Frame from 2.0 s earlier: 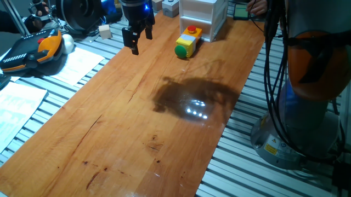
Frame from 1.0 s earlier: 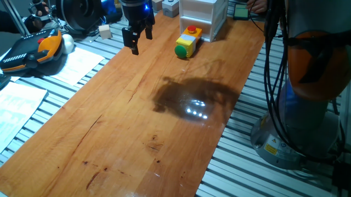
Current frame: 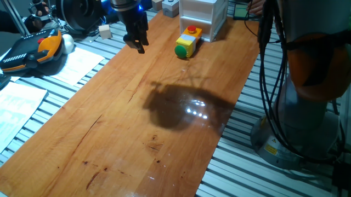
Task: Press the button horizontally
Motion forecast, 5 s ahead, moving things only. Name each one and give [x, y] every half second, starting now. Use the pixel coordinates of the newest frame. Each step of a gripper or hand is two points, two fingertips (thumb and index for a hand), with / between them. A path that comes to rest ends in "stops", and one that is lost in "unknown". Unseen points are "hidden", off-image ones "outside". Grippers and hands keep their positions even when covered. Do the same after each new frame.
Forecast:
human hand on the left: [40, 13]/[48, 10] [40, 13]/[48, 10] [40, 13]/[48, 10] [36, 9]/[43, 7] [22, 10]/[28, 4] [20, 10]/[25, 6] [19, 11]/[25, 8] [24, 13]/[30, 9] [31, 12]/[37, 8] stops
human hand on the right: [248, 8]/[250, 12] [247, 8]/[250, 12] [246, 7]/[249, 11] [244, 9]/[248, 12] [246, 7]/[250, 10] [246, 5]/[250, 8] stops
gripper: [142, 51]/[145, 44] [144, 48]/[144, 48] [144, 48]/[144, 48] [144, 48]/[144, 48] [143, 48]/[143, 48] [144, 49]/[144, 49] [146, 51]/[146, 51] [152, 53]/[152, 53] [159, 55]/[159, 55] [166, 51]/[166, 51] [167, 51]/[167, 51]

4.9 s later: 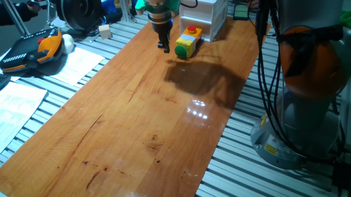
human hand on the left: [36, 10]/[42, 6] [22, 11]/[28, 6] [21, 11]/[26, 7] [24, 12]/[30, 8] [29, 12]/[35, 8] [30, 12]/[36, 7] [31, 11]/[38, 7] [31, 11]/[38, 7] [28, 11]/[34, 7] [22, 11]/[27, 7] [19, 11]/[25, 6]
gripper: [167, 51]/[167, 51] [167, 51]/[167, 51] [168, 52]/[168, 52] [171, 53]/[171, 53] [176, 55]/[176, 55] [178, 55]/[178, 55] [179, 53]/[179, 53] [181, 52]/[181, 52] [178, 53]/[178, 53] [172, 54]/[172, 54] [168, 56]/[168, 56]

